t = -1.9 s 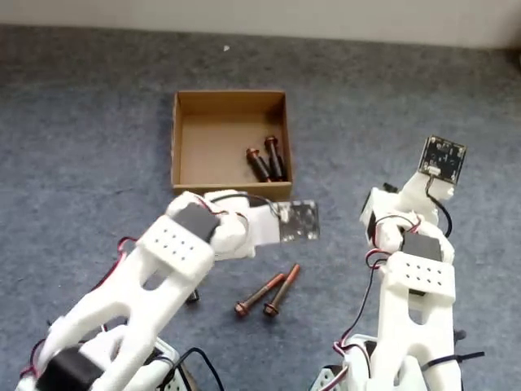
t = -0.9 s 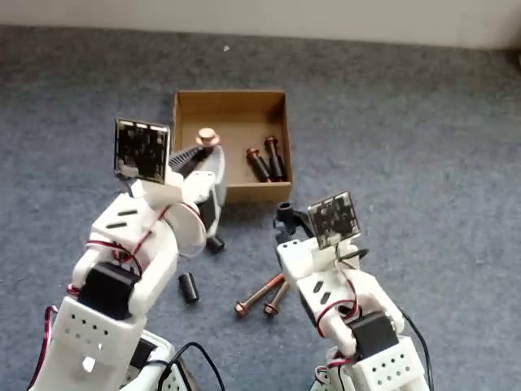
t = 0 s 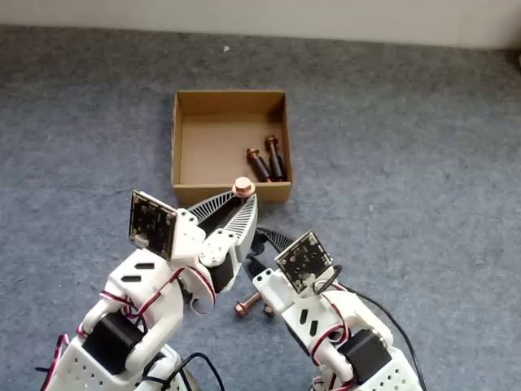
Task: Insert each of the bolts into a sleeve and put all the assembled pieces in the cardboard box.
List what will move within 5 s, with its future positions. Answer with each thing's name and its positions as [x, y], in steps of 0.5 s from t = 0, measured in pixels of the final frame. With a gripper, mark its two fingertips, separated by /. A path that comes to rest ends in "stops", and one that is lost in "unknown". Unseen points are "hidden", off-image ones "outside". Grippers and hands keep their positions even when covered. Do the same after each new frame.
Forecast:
copper flange bolt: [244, 200] [239, 200] [236, 201] [240, 204] [241, 203] [240, 188] [253, 167] [276, 171] [275, 195] [263, 176] [250, 158]
black sleeve: [255, 242] [253, 241] [252, 239] [253, 238] [257, 228] [259, 219] [271, 205] [284, 196] [275, 193] [262, 175] [249, 158]
left gripper: [234, 192]/[255, 195] [227, 192]/[249, 194] [222, 192]/[245, 194] [226, 194]/[248, 196] [228, 194]/[251, 197] [234, 194]/[263, 205] [234, 192]/[265, 209] [208, 179]/[240, 191] [170, 172]/[200, 175] [144, 194]/[165, 196] [118, 216]/[131, 216]
right gripper: [244, 244]/[259, 229] [242, 243]/[257, 228] [241, 242]/[255, 227] [242, 240]/[257, 224] [245, 234]/[260, 215] [247, 224]/[265, 206] [258, 211]/[279, 193] [270, 201]/[294, 182] [260, 195]/[283, 179] [250, 179]/[271, 167] [240, 164]/[260, 155]

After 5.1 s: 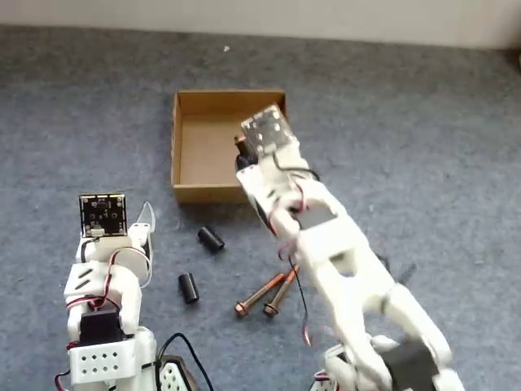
black sleeve: [247, 154] hidden hidden hidden hidden hidden [240, 186] stops
black sleeve: [211, 239] [211, 239] [211, 239] hidden hidden hidden hidden [408, 204] [414, 205] stops
left gripper: [112, 220]/[124, 220] [108, 221]/[120, 221] [104, 222]/[116, 222] [104, 222]/[116, 222] [104, 222]/[116, 222] [104, 221]/[115, 221] [119, 224]/[132, 226] [209, 245]/[228, 258] [250, 269]/[271, 284] [262, 282]/[285, 296] [262, 282]/[285, 296]
right gripper: [239, 160]/[257, 152] [238, 169]/[259, 160] [216, 208]/[240, 195] [200, 240]/[222, 228] [207, 236]/[223, 224] [239, 210]/[256, 201] [315, 222]/[334, 217] [382, 207]/[402, 212] [402, 205]/[422, 214] stops

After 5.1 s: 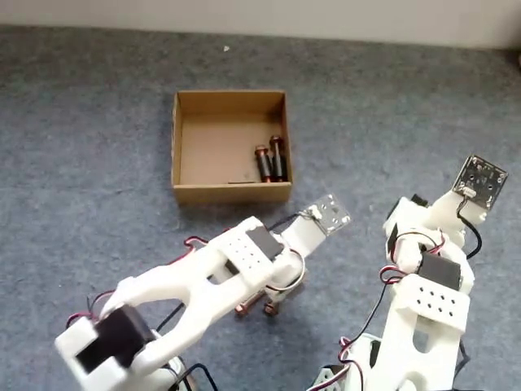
black sleeve: hidden hidden hidden [187, 288] [184, 290] [180, 291] [178, 293] stops
copper flange bolt: [259, 295] [248, 288] [237, 282] [227, 273] [218, 261] [210, 249] [202, 244] [198, 248] stops
copper flange bolt: [282, 291] [269, 281] [257, 272] [243, 262] [229, 253] [215, 243] [202, 237] [190, 237] [191, 236] stops
left gripper: [262, 281]/[284, 295] [234, 260]/[255, 273] [206, 239]/[226, 251] [190, 227]/[209, 238] [192, 230]/[210, 239] [193, 232]/[211, 240] [190, 235]/[207, 237] [179, 239]/[194, 228] [177, 240]/[208, 225] [175, 241]/[223, 222] [172, 229]/[219, 217]

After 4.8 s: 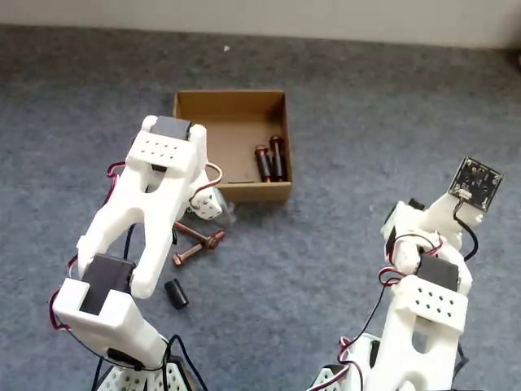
black sleeve: [414, 209] [414, 209] [411, 208] [407, 207] [405, 207] [405, 207] [405, 207] [375, 210] [346, 212] [315, 216] [276, 234]
copper flange bolt: [198, 248] [198, 248] [198, 248] [198, 248] [198, 247] [198, 241] [198, 235] hidden hidden hidden hidden
copper flange bolt: [193, 234] [193, 233] [193, 233] [193, 233] [193, 233] hidden hidden hidden hidden hidden [222, 198]
left gripper: [174, 242]/[232, 220] [169, 211]/[199, 212] [176, 211]/[189, 221] [185, 218]/[184, 234] [191, 224]/[186, 237] [192, 221]/[188, 233] [193, 218]/[190, 230] [199, 212]/[202, 220] [205, 205]/[214, 211] [212, 190]/[229, 194] [212, 183]/[235, 187]
right gripper: [401, 209]/[421, 218] [401, 209]/[421, 218] [399, 208]/[418, 216] [395, 207]/[415, 215] [394, 207]/[414, 214] [394, 207]/[414, 214] [394, 207]/[414, 214] [364, 210]/[384, 213] [334, 212]/[354, 212] [303, 217]/[324, 212] [265, 236]/[283, 225]

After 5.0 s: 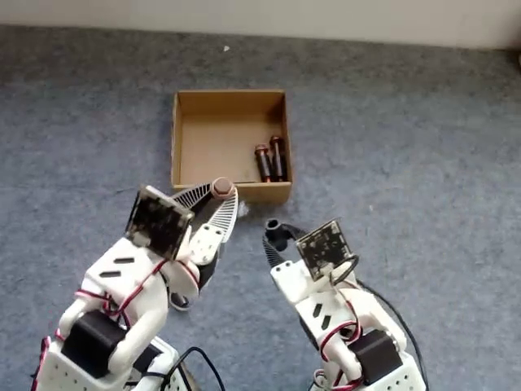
black sleeve: [276, 234] [262, 218] [253, 224] [248, 228] [250, 226] [248, 223] [244, 223] [254, 221] [259, 217] [256, 194] [253, 171]
copper flange bolt: [222, 198] [214, 205] [221, 207] [230, 207] [234, 207] [235, 212] [242, 220] [253, 220] [258, 217] [255, 194] [253, 171]
left gripper: [212, 183]/[235, 187] [201, 191]/[229, 192] [207, 192]/[235, 194] [216, 191]/[243, 195] [220, 191]/[246, 194] [222, 193]/[250, 200] [229, 197]/[264, 216] [209, 199]/[251, 225] [139, 184]/[149, 183] [135, 199]/[145, 198] [131, 213]/[141, 212]
right gripper: [265, 236]/[283, 225] [250, 222]/[271, 207] [241, 231]/[260, 211] [238, 237]/[255, 214] [240, 235]/[258, 214] [238, 232]/[256, 211] [235, 229]/[252, 207] [238, 223]/[258, 207] [245, 219]/[266, 205] [243, 197]/[264, 185] [241, 175]/[263, 165]

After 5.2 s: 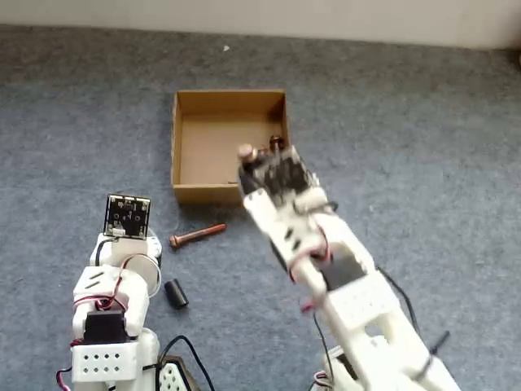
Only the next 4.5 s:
black sleeve: [177, 294] [177, 294] [177, 294] [177, 294] [177, 294] hidden hidden hidden hidden [253, 253]
left gripper: [129, 218]/[140, 218] [129, 218]/[140, 218] [127, 218]/[138, 218] [109, 221]/[119, 220] [69, 228]/[80, 225] [61, 230]/[72, 228] [54, 233]/[65, 230] [49, 235]/[59, 231] [49, 235]/[59, 231] [76, 227]/[87, 225]
right gripper: [240, 166]/[262, 157] [235, 163]/[255, 154] [233, 159]/[255, 150] [220, 180]/[243, 169] [178, 253]/[195, 237] [168, 290]/[185, 273] [168, 295]/[184, 280] [168, 295]/[185, 282] [176, 277]/[191, 265] [220, 264]/[235, 252]

